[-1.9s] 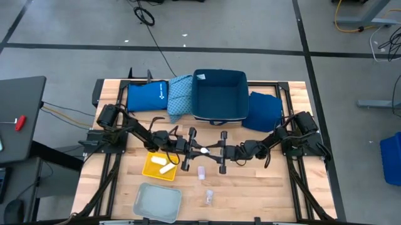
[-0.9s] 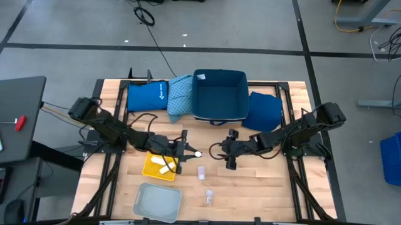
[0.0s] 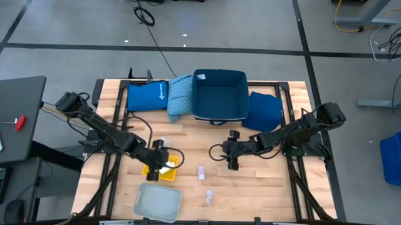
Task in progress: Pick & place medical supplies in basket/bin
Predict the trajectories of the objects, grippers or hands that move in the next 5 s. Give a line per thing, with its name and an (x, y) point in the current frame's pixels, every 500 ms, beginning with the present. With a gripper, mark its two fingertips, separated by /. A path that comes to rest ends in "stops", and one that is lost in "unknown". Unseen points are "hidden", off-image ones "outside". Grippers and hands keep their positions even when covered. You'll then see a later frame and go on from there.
robot's left gripper: (168, 164)/(168, 166) (164, 167)/(163, 169) (165, 165)/(163, 173) (174, 162)/(172, 173) (180, 154)/(179, 165) (171, 144)/(172, 153) (168, 139)/(168, 148) (167, 137)/(166, 146) (167, 139)/(166, 148) (168, 137)/(168, 143) (183, 142)/(183, 148)
robot's right gripper: (220, 156)/(221, 147) (220, 156)/(221, 147) (220, 156)/(221, 147) (215, 157)/(215, 148) (216, 166)/(214, 156) stops

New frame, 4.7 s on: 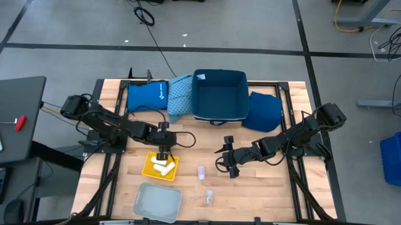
small clear bottle: hidden (182, 154) (174, 167) (159, 189) (160, 190) (162, 190) (163, 190) stops
robot's left gripper: (173, 139)/(173, 145) (187, 146)/(187, 152) (176, 168)/(172, 174) (163, 187)/(158, 192) (162, 190)/(158, 196) (160, 192)/(157, 198) (164, 190)/(158, 202) (176, 181)/(171, 194) (186, 156)/(186, 169) (179, 138)/(184, 150) (172, 137)/(178, 148)
robot's right gripper: (216, 163)/(215, 153) (215, 163)/(214, 153) (215, 163)/(213, 153) (214, 163)/(213, 153) (214, 163)/(213, 153) (214, 163)/(213, 153) (214, 163)/(213, 153) (214, 165)/(212, 155) (210, 172)/(206, 164) (206, 172)/(200, 165) (206, 171)/(199, 163)

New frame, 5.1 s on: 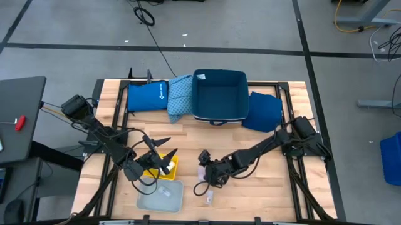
small clear bottle: (209, 197) (209, 197) (209, 197) (209, 197) (209, 197) (209, 197) (202, 195) (191, 192) (182, 194) (180, 185) (178, 183)
robot's left gripper: (171, 137)/(177, 148) (172, 138)/(178, 149) (173, 139)/(179, 151) (174, 142)/(180, 153) (176, 144)/(180, 156) (176, 144)/(180, 156) (177, 146)/(181, 158) (179, 150)/(182, 163) (180, 161)/(180, 175) (180, 173)/(177, 187) (183, 175)/(182, 189)
robot's right gripper: (207, 172)/(199, 164) (207, 179)/(199, 172) (212, 182)/(204, 174) (215, 201)/(206, 192) (213, 202)/(204, 193) (211, 200)/(206, 195) (209, 197)/(205, 193) (192, 197)/(190, 192) (183, 198)/(181, 192) (181, 182)/(181, 175) (179, 184)/(179, 177)

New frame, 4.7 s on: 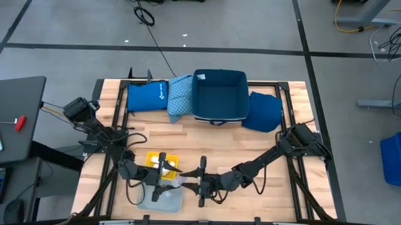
robot's left gripper: (183, 172)/(180, 186) (183, 179)/(181, 190) (182, 180)/(180, 191) (182, 182)/(181, 191) (183, 181)/(182, 190) (181, 184)/(180, 192) (180, 182)/(179, 189) (172, 189)/(170, 196) (166, 190)/(164, 196) (169, 193)/(161, 207) (188, 172)/(186, 188)
robot's right gripper: (179, 182)/(180, 176) (179, 184)/(179, 178) (179, 184)/(179, 178) (180, 185)/(180, 177) (181, 182)/(181, 175) (185, 178)/(185, 173) (192, 178)/(192, 170) (197, 176)/(196, 169) (200, 172)/(199, 165) (203, 172)/(201, 165) (204, 162)/(203, 157)

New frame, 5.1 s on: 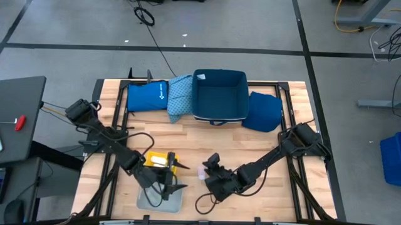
robot's left gripper: (190, 169)/(188, 185) (196, 161)/(194, 176) (201, 158)/(197, 173) (202, 157)/(198, 172) (200, 159)/(194, 173) (203, 163)/(194, 173) (206, 166)/(195, 173) (208, 167)/(197, 174) (207, 171)/(196, 177) (206, 170)/(200, 173) (208, 169)/(204, 172)
robot's right gripper: (204, 168)/(203, 162) (207, 177)/(207, 174) (208, 190)/(208, 190) (233, 167)/(233, 167) (238, 158)/(238, 158) stops

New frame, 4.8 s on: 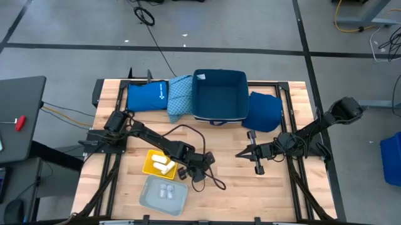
pale lavender bottle: (202, 174) (211, 181) (214, 176) (210, 175) (181, 187) (174, 193) (173, 193) (172, 193) (170, 193) (171, 193) (176, 192)
robot's left gripper: (206, 170)/(201, 172) (212, 177)/(208, 181) (226, 177)/(222, 182) (213, 170)/(209, 176) (180, 186)/(174, 190) (174, 190)/(169, 194) (174, 189)/(170, 193) (172, 189)/(168, 193) (171, 190)/(167, 194) (170, 191)/(167, 195) (176, 187)/(170, 194)

